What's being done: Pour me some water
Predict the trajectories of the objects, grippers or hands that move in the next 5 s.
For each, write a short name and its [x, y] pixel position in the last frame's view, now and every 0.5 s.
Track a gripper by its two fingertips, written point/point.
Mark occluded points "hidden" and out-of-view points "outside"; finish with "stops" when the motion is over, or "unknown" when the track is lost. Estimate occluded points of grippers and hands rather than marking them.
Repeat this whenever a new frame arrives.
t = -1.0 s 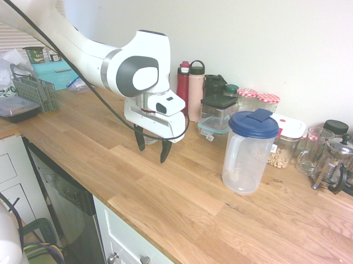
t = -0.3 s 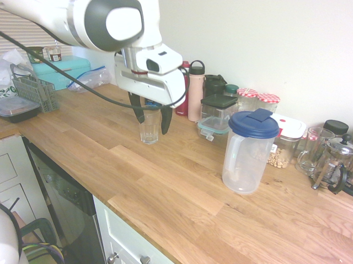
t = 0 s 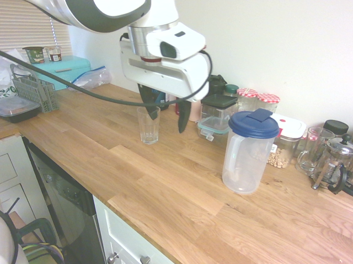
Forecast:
clear plastic pitcher with blue lid: [249, 151] [249, 151] [249, 151] [249, 151] [249, 150] [249, 149] [245, 149] [227, 144] [175, 117] [165, 113] [163, 116]
gripper: [184, 129]/[159, 117] [224, 143]/[195, 130] [244, 150]/[216, 138] [251, 154]/[224, 142] [243, 153]/[227, 146] [237, 153]/[231, 150] [234, 159]/[230, 158] [219, 136]/[214, 135] [177, 106]/[173, 106] [167, 92]/[164, 93] [163, 94]/[160, 95]

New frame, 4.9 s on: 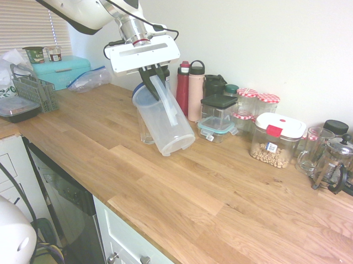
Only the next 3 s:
clear plastic pitcher with blue lid: [163, 117] [167, 113] [169, 92] [196, 108] [227, 130] [234, 145] [233, 153]
gripper: [163, 94]/[160, 95] [167, 91]/[164, 92] [168, 74]/[164, 75] [192, 74]/[187, 74] [218, 121]/[214, 120] [222, 142]/[219, 141] [217, 155]/[214, 153]

